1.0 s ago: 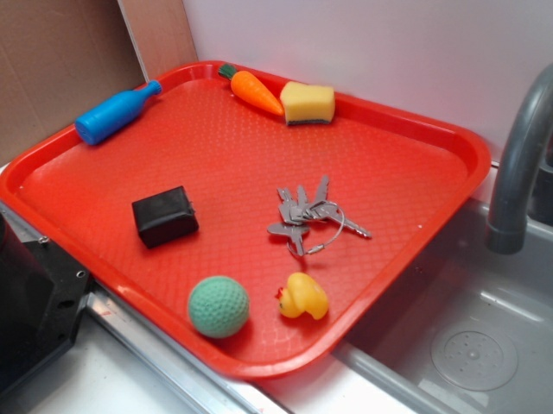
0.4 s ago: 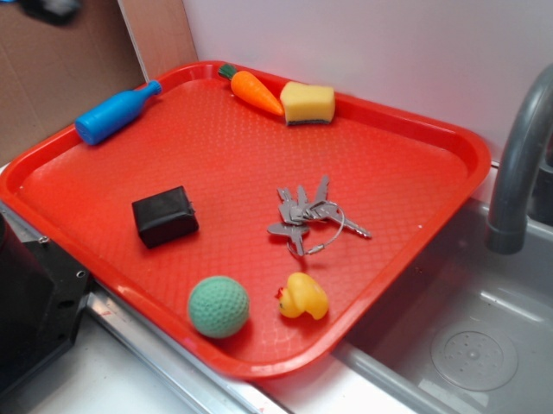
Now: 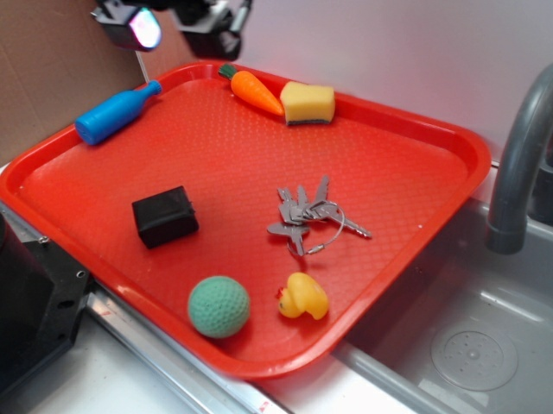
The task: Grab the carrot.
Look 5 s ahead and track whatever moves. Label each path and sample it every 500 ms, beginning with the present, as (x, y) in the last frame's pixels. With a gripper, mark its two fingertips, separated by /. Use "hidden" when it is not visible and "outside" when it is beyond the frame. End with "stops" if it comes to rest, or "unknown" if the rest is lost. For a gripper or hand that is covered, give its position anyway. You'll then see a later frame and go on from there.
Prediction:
orange toy carrot: (252, 90) (252, 90) (252, 90) (245, 94) (238, 98) (193, 94) (167, 93) (167, 93) (167, 93) (170, 93) (185, 94)
yellow sponge: (308, 103) (308, 103) (308, 103) (296, 109) (285, 114) (226, 153) stops
blue toy bottle: (115, 114) (115, 114) (115, 114) (115, 114) (115, 114) (115, 114) (115, 114) (115, 114) (115, 114) (117, 113) (125, 106)
robot's right gripper: (154, 47)/(216, 52) (196, 82)/(256, 70) (206, 88)/(261, 81) (230, 92)/(283, 86) (214, 112)/(254, 107) (157, 130)/(175, 129) (130, 91)/(148, 95) (160, 58)/(193, 75) (147, 73)/(180, 93) (152, 84)/(186, 106) (178, 98)/(215, 115)

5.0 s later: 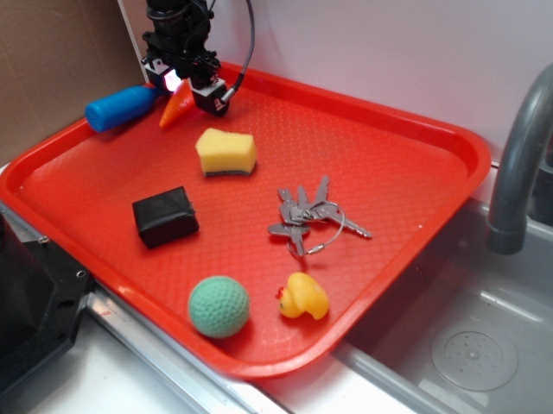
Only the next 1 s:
orange toy carrot: (185, 94) (206, 104) (210, 105)
robot's right gripper: (178, 98)/(215, 115) (200, 130)/(236, 135) (193, 125)/(224, 128)

